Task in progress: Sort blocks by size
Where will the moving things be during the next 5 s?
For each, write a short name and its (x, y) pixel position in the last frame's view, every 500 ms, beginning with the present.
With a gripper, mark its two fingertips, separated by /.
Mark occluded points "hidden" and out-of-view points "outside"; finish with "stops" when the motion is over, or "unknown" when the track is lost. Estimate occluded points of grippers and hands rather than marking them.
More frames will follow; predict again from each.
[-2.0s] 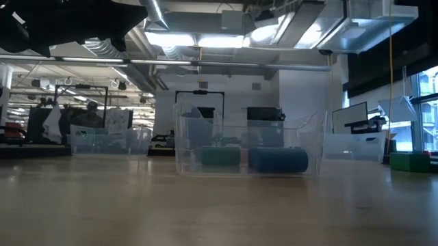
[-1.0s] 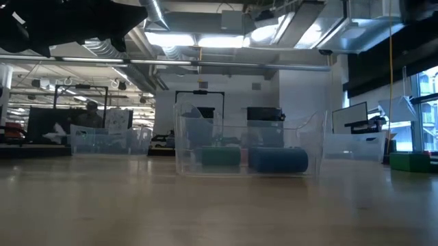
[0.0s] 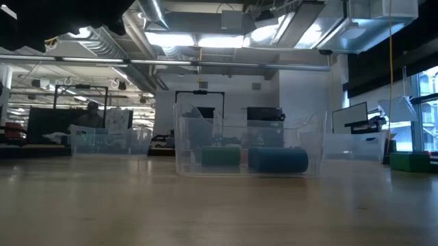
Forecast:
tan wooden cylinder: hidden hidden hidden hidden hidden hidden hidden hidden hidden (413, 60) (304, 60)
robot's right gripper: outside outside outside outside outside outside outside outside outside outside (279, 51)/(280, 57)

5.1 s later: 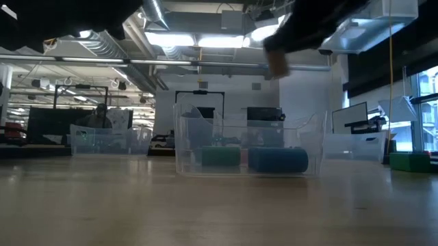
tan wooden cylinder: (276, 60) (247, 98) (237, 151) (218, 158) (203, 159) stops
yellow cylinder: hidden hidden hidden hidden hidden hidden hidden hidden (208, 139) (219, 121) (237, 91)
robot's left gripper: (143, 0)/outside (153, 41)/(153, 40) (165, 65)/(165, 64) (193, 84)/(193, 84) (191, 110)/(196, 109) (197, 131)/(208, 131) (198, 144)/(208, 144) (195, 153)/(204, 154) (196, 152)/(202, 153) (210, 112)/(214, 112) (229, 94)/(231, 93)
robot's right gripper: (262, 51)/(264, 56) (237, 92)/(236, 95) (235, 102)/(234, 105) (282, 93)/(275, 94) (305, 87)/(300, 95) (306, 98)/(302, 102) stops

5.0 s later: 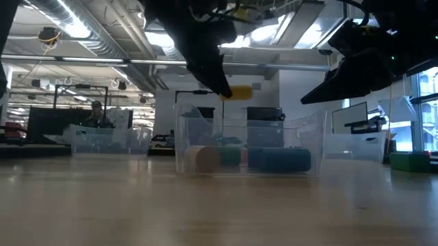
yellow cylinder: (236, 92) (232, 109) (216, 151) (218, 157) stops
robot's left gripper: (228, 95)/(230, 94) (233, 84)/(233, 81) (237, 78)/(236, 70) (233, 90)/(237, 86) (219, 103)/(226, 103) (207, 117)/(213, 119) (223, 131)/(229, 135) (219, 149)/(224, 154) (210, 140)/(215, 143) (177, 139)/(187, 143) (162, 148)/(173, 153)

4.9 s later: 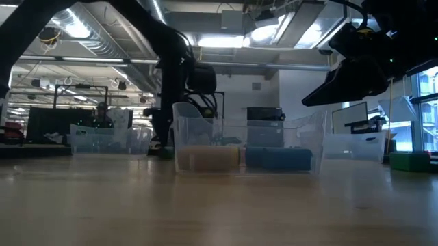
green cylinder: (169, 153) (165, 153) (166, 153) (179, 132) (202, 105) (227, 77) (228, 90) (225, 106) (243, 142) (252, 159) (252, 159)
robot's left gripper: (165, 146)/(176, 151) (159, 152)/(169, 158) (162, 153)/(167, 157) (174, 132)/(179, 135) (203, 103)/(205, 101) (227, 82)/(227, 77) (225, 99)/(224, 95) (221, 109)/(220, 105) (227, 102)/(226, 95) (230, 89)/(235, 85) (222, 97)/(228, 95)

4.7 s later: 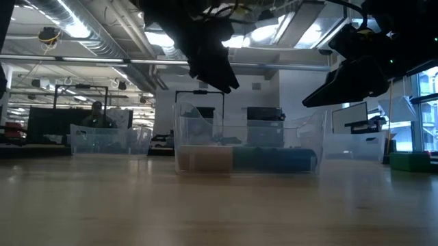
robot's left gripper: (230, 90)/(236, 87) (215, 107)/(221, 106) (204, 119)/(209, 116) (200, 102)/(204, 100) (200, 103)/(203, 101) stops
robot's right gripper: (305, 104)/(303, 104) (303, 104)/(303, 103) (292, 101)/(299, 102) (269, 90)/(278, 91) (251, 123)/(261, 122) (250, 142)/(259, 140) (252, 152)/(261, 149) (257, 154)/(264, 149) (262, 156)/(270, 151) (278, 148)/(281, 142) (300, 156)/(296, 151)

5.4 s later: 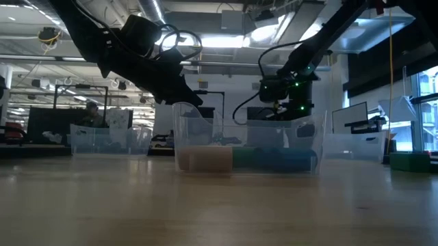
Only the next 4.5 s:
yellow cylinder: hidden hidden (283, 133) (270, 103) (268, 92) (268, 118) (272, 139) (279, 143) stops
robot's right gripper: (299, 161)/(296, 157) (297, 160)/(296, 158) (281, 130)/(280, 129) (266, 102)/(263, 104) (266, 93)/(260, 98) (267, 120)/(260, 124) (277, 99)/(268, 109) (318, 83)/(317, 90) (365, 125)/(370, 120) (404, 149)/(413, 140)

